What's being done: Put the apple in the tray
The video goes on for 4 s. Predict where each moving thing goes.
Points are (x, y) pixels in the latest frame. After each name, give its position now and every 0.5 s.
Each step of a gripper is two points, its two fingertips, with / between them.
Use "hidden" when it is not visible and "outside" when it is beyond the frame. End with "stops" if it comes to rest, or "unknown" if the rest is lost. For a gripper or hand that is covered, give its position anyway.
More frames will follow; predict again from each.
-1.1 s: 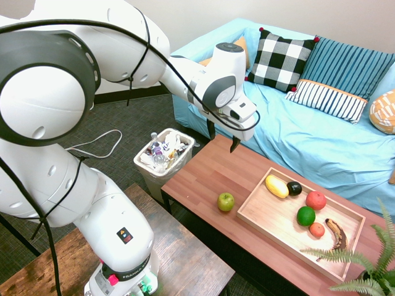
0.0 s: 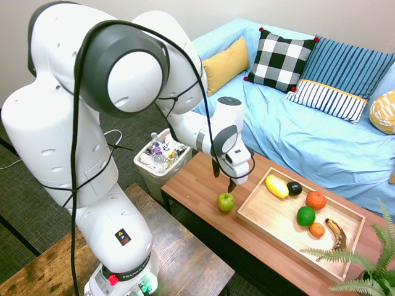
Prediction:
green apple: (226, 202) (226, 202) (226, 202) (226, 202) (226, 202) (234, 188) (255, 195) (269, 205) (270, 208)
gripper: (230, 187)/(218, 174) (228, 199)/(219, 185) (229, 204)/(221, 189) (229, 207)/(222, 193) (230, 207)/(223, 193) (236, 196)/(230, 184) (262, 193)/(254, 180) (274, 212)/(269, 199) (273, 214)/(269, 201)

